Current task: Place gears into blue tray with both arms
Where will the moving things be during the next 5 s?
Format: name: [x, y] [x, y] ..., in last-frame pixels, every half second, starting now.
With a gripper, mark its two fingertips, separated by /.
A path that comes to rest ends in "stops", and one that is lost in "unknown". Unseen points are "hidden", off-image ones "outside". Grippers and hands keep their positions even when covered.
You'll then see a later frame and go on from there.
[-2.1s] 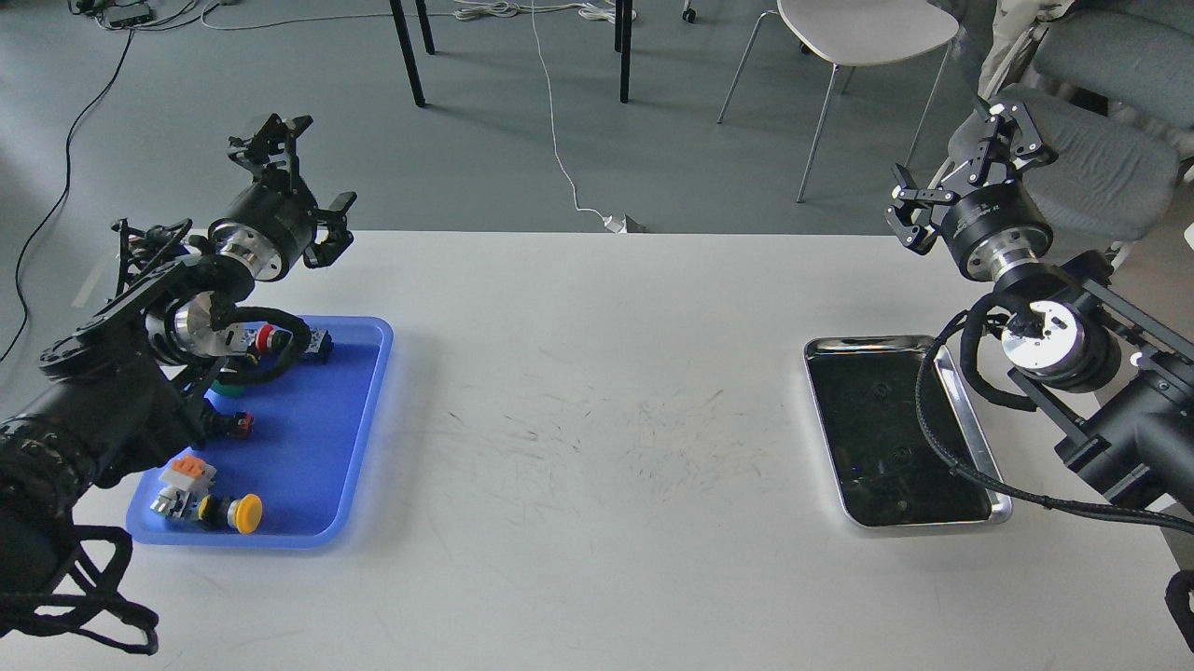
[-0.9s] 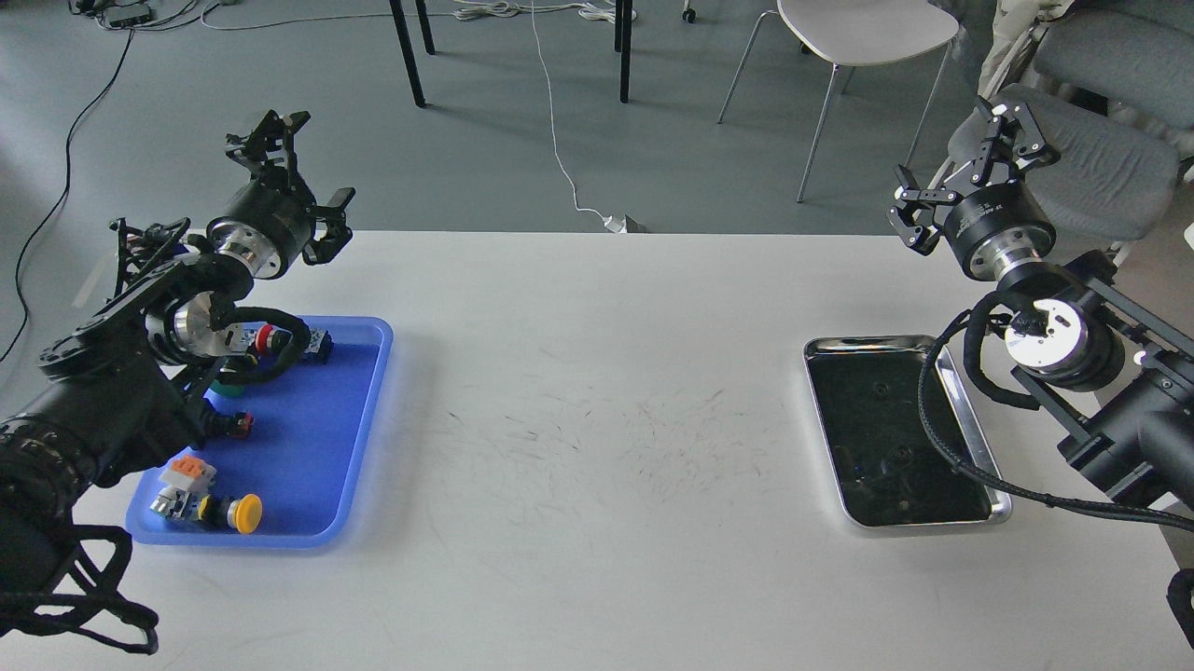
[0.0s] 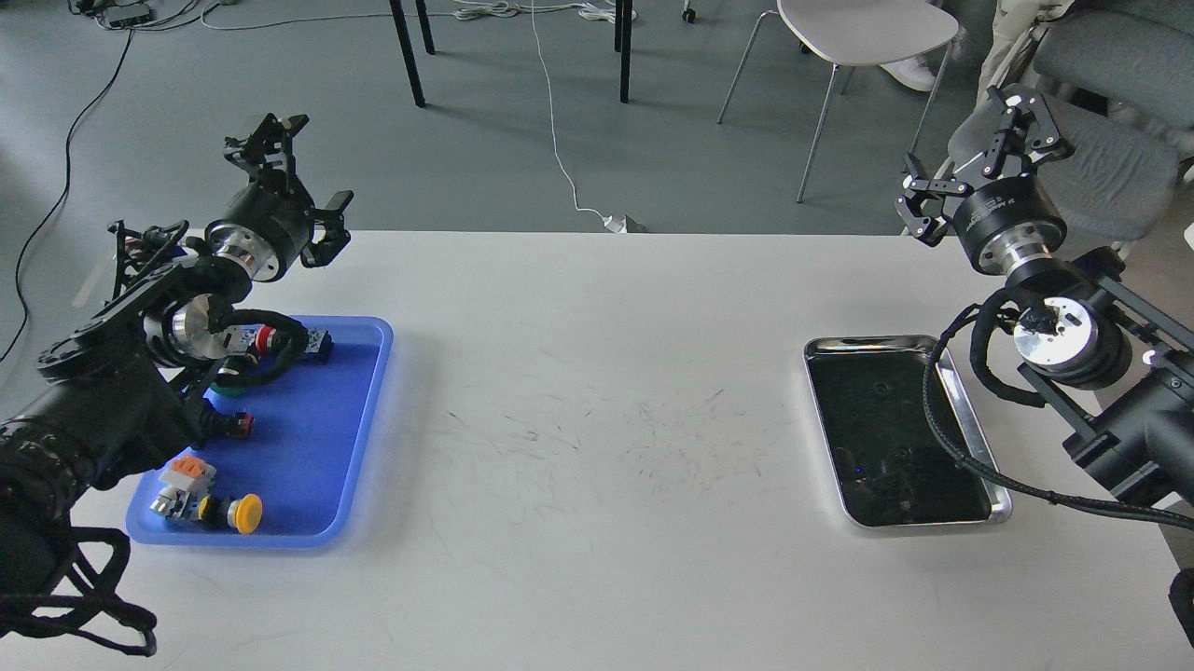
robot's right gripper: [991, 90]/[912, 151] [993, 91]/[916, 152] [993, 92]/[916, 154] [997, 91]/[919, 153] [1010, 91]/[932, 153] [1012, 91]/[933, 153] [1007, 93]/[930, 155] [1013, 98]/[944, 167] [1025, 128]/[976, 205] [1004, 139]/[992, 212] [941, 208]/[970, 257]

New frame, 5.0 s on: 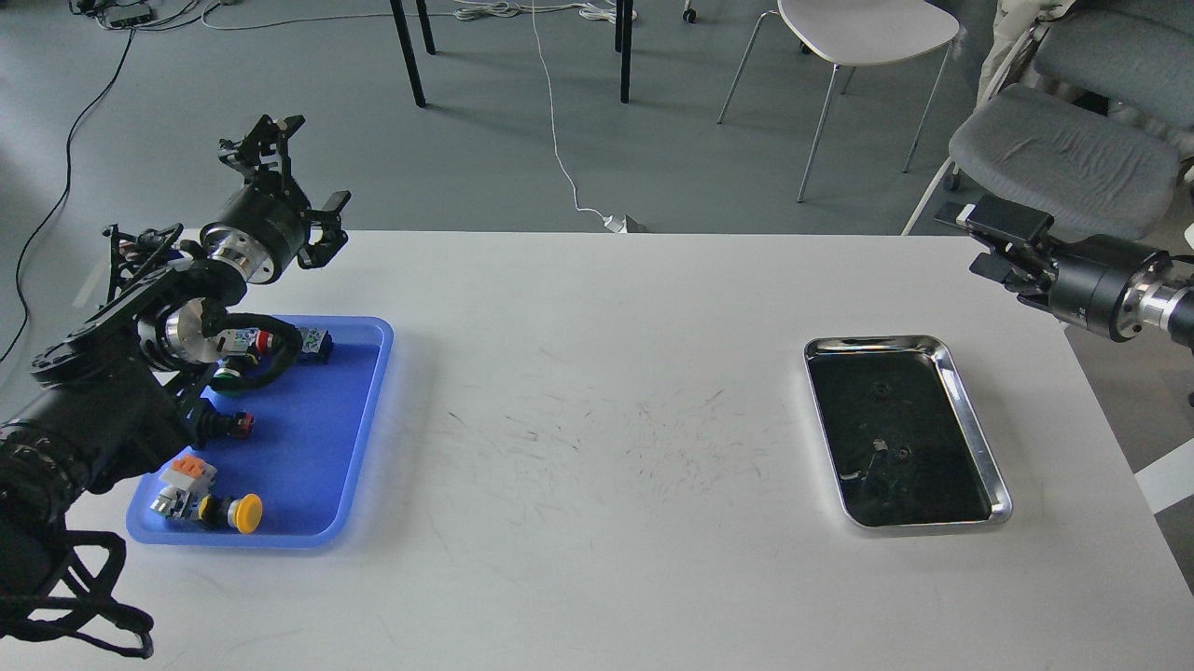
small black gear: [881, 388] [881, 388] [881, 388] [881, 388] [881, 388] [881, 388] [881, 388] [881, 389] [881, 391] [868, 380] [829, 313]
robot's left gripper: [294, 125]/[340, 192] [294, 121]/[341, 189] [277, 113]/[328, 181] [268, 107]/[320, 176] [265, 108]/[317, 177] [259, 111]/[312, 179] [260, 117]/[312, 185] [255, 119]/[307, 187] stops
robot's right gripper: [940, 211]/[971, 258] [911, 321]/[967, 312] [920, 375]/[974, 344] [887, 388]/[932, 352] [888, 399]/[928, 363] [864, 403]/[899, 368] [868, 414]/[900, 381] [876, 405]/[902, 380] [881, 403]/[893, 391] [878, 396]/[878, 395] [834, 315]/[835, 314]

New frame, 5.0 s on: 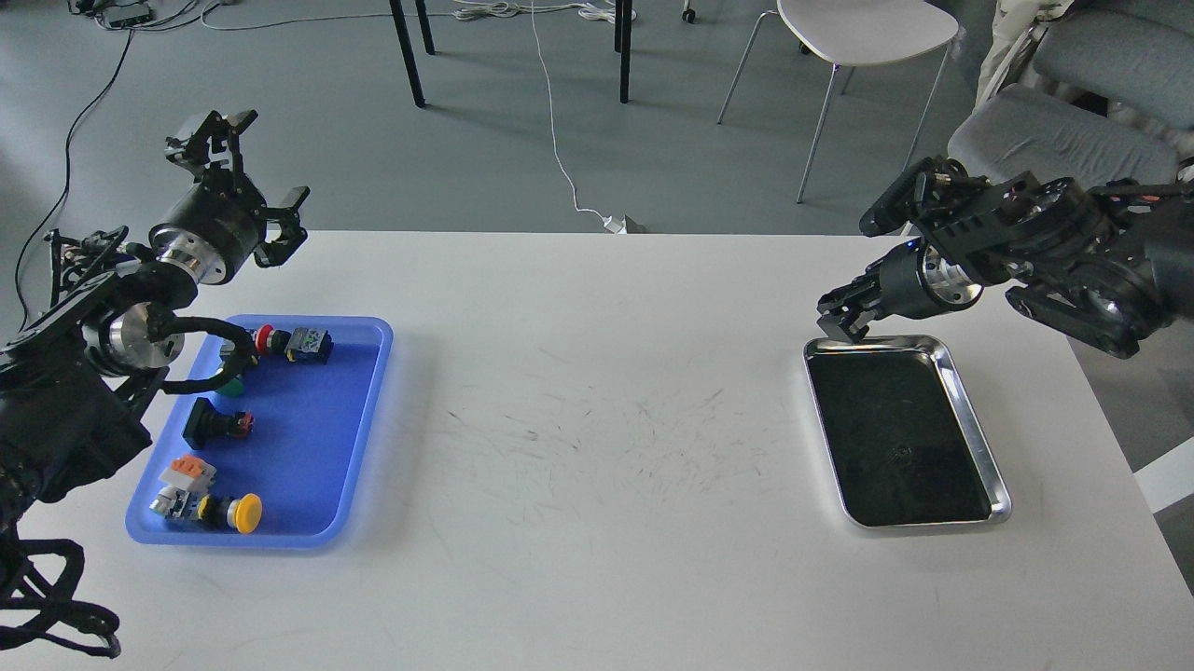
small black gear: [828, 311] [667, 291] [562, 318] [552, 345] [550, 385] [552, 427] [562, 438] [571, 446] [582, 449] stops
robot's left gripper: [246, 119]/[298, 187] [209, 115]/[263, 184] [144, 107]/[203, 179] [127, 99]/[188, 173] [124, 100]/[184, 173] [96, 84]/[160, 160] [73, 80]/[138, 158] [70, 79]/[136, 158] [63, 77]/[129, 156] [77, 79]/[141, 158] [88, 64]/[149, 143]
robot's right gripper: [832, 312]/[832, 312] [666, 275]/[667, 274] [559, 311]/[560, 311] [547, 340]/[547, 339] [540, 386]/[541, 386] [548, 425]/[549, 425] [556, 443]/[557, 442] [560, 458]/[566, 444] [566, 462]/[576, 438] [537, 393]/[567, 358] [507, 187]/[557, 192]

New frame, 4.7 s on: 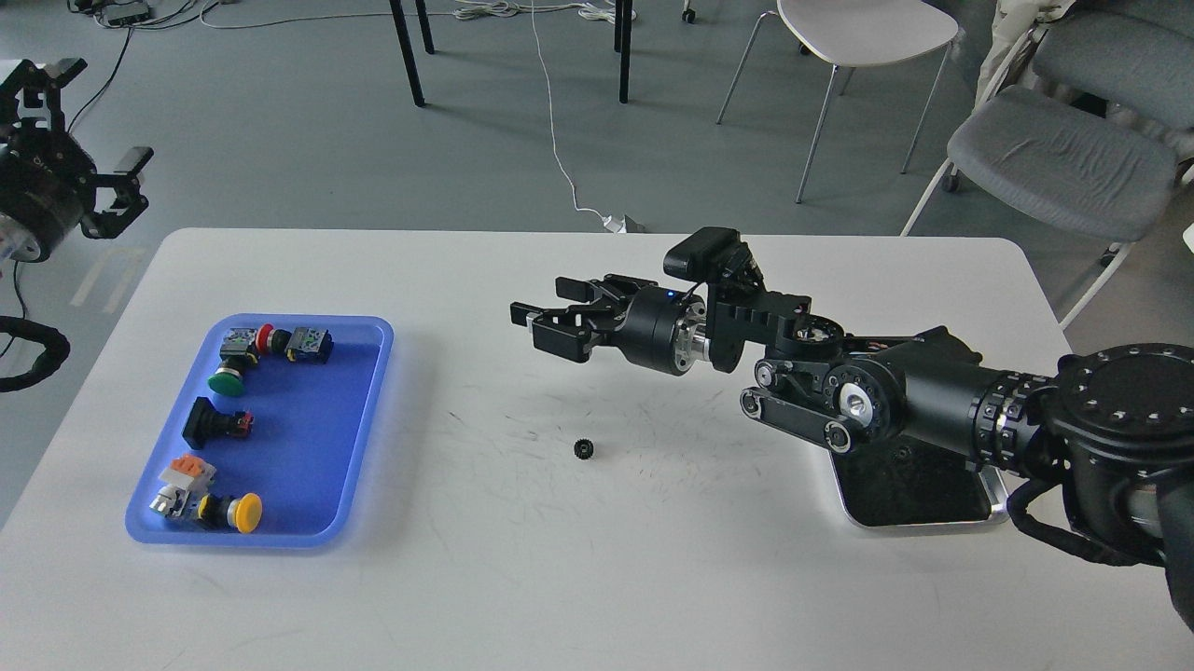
robot's left gripper: [72, 68]/[138, 148] [109, 71]/[159, 150] [189, 68]/[216, 146] [264, 99]/[275, 169] [410, 207]/[375, 225] [501, 263]/[456, 238] [531, 380]/[492, 327] [594, 431]/[562, 368] [636, 452]/[607, 401] [631, 469]/[612, 431] [610, 472]/[592, 436]
robot's right gripper: [514, 319]/[560, 292] [538, 112]/[582, 140] [744, 13]/[750, 79] [836, 1]/[826, 73] [849, 8]/[839, 79] outside/[894, 57] outside/[902, 57] outside/[926, 50] outside/[990, 73] [1049, 19]/[1003, 93] [1045, 22]/[1000, 95]

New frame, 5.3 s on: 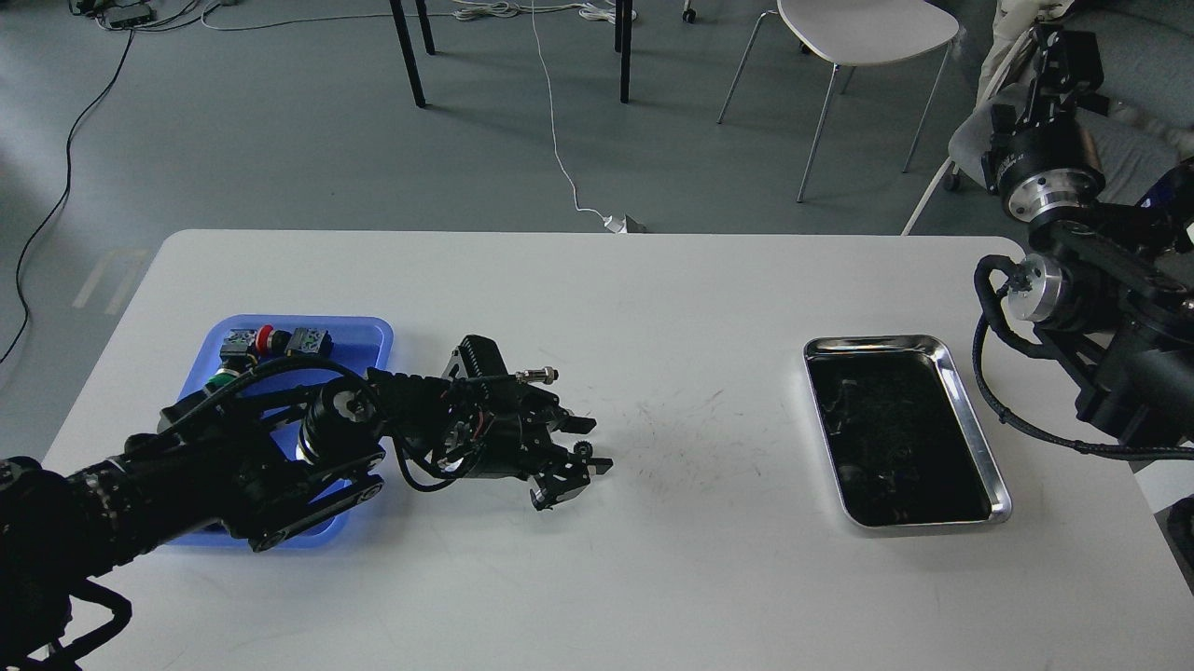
small black gear: [584, 449] hidden [584, 449] [584, 449] [577, 442] [551, 413] [524, 385] [441, 370] [315, 369] [296, 389] [299, 402]
robot's left gripper: [609, 465]/[593, 428] [620, 454]/[604, 417] [611, 462]/[597, 425] [601, 465]/[588, 435] [594, 463]/[586, 443] [588, 455]/[585, 448] [560, 432]/[558, 427] [421, 335]/[418, 329] [320, 373]/[316, 366] [306, 388]/[302, 382] [309, 410]/[304, 403]
robot's right gripper: [1045, 29]/[1000, 102] [1042, 33]/[999, 106] [1042, 32]/[999, 104] [1043, 31]/[1000, 104] [1041, 33]/[999, 106] [1040, 36]/[998, 108] [1049, 45]/[1007, 117] [1051, 46]/[1010, 118] [1047, 46]/[1006, 117] [1038, 53]/[1002, 124] [1036, 56]/[1001, 127]

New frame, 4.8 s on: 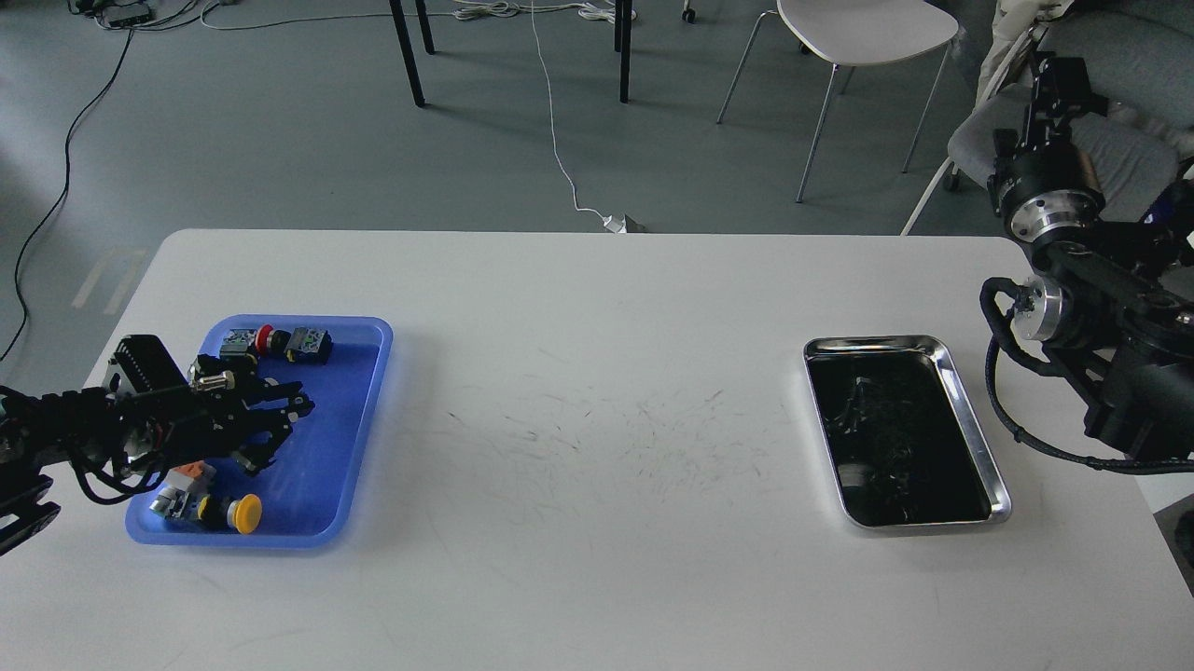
robot's left gripper: [307, 405]/[302, 398] [308, 406]/[303, 398] [312, 401]/[304, 390] [307, 408]/[288, 382] [298, 332]/[259, 301] [259, 176]/[196, 177] [257, 10]/[238, 67] outside/[412, 56] [453, 24]/[478, 102] [459, 58]/[490, 134] [464, 85]/[495, 159]
robot's right gripper: [1038, 54]/[1003, 125] [1036, 59]/[1001, 130] [1038, 59]/[1003, 129] [1038, 58]/[1003, 129] [1038, 60]/[1003, 130] [1036, 58]/[1001, 128] [1019, 60]/[990, 130] [1033, 46]/[1006, 119] [1053, 44]/[1024, 118] [1045, 48]/[1015, 122] [1002, 95]/[990, 164]

